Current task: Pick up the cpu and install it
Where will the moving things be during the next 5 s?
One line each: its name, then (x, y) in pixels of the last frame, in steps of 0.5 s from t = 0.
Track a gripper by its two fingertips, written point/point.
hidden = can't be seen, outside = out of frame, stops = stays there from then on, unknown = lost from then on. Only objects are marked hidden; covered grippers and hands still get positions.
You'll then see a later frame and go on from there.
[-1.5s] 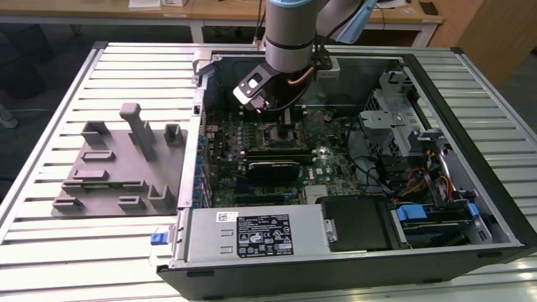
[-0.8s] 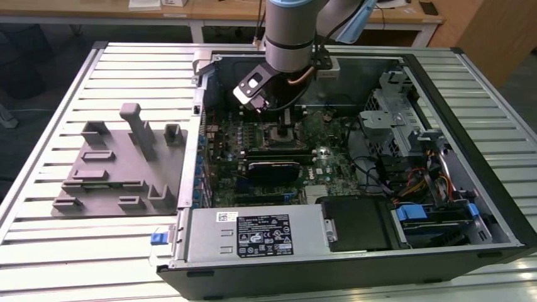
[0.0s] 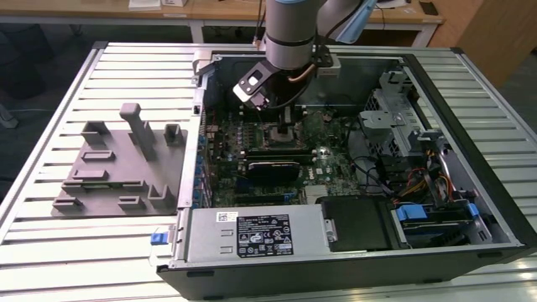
gripper: (282, 132)/(282, 132) (283, 128)/(283, 128) (284, 124)/(283, 124) (284, 124)/(284, 124) (284, 124)/(284, 124) (284, 124)/(284, 124) (284, 122)/(284, 122) (284, 120)/(284, 120) (284, 117)/(284, 117) stops

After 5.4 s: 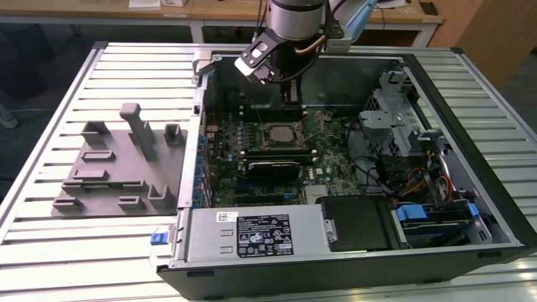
gripper: (287, 115)/(287, 115) (291, 115)/(291, 115) (296, 115)/(296, 115) (302, 115)/(302, 115) (307, 115)/(307, 115) (313, 115)/(313, 115) (320, 115)/(320, 115) (327, 115)/(327, 114) (333, 115)/(333, 114) stops

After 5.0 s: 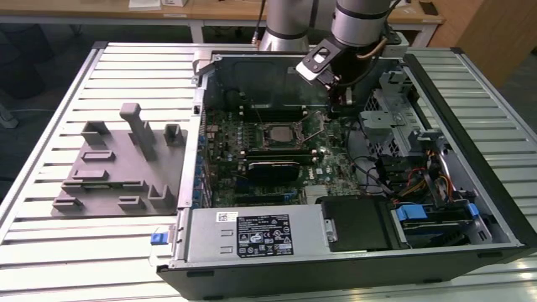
metal CPU socket retention bracket: (312, 127) (312, 127) (312, 127) (312, 127) (312, 127) (311, 126) (309, 125) (306, 124) (301, 122) (295, 122) (287, 128)
gripper: (332, 117)/(332, 117) (331, 119)/(331, 119) (331, 121)/(331, 121) (331, 122)/(331, 122) (331, 122)/(331, 122) (329, 122)/(329, 122) (325, 123)/(325, 122) (320, 123)/(320, 122) (314, 123)/(314, 122) (308, 123)/(308, 123) (306, 123)/(306, 123)

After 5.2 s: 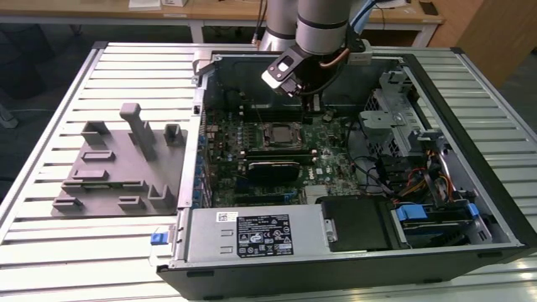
gripper: (306, 123)/(306, 123) (306, 123)/(306, 123) (304, 123)/(304, 123) (301, 123)/(301, 123) (296, 123)/(296, 123) (291, 124)/(291, 124) (288, 126)/(288, 126) stops

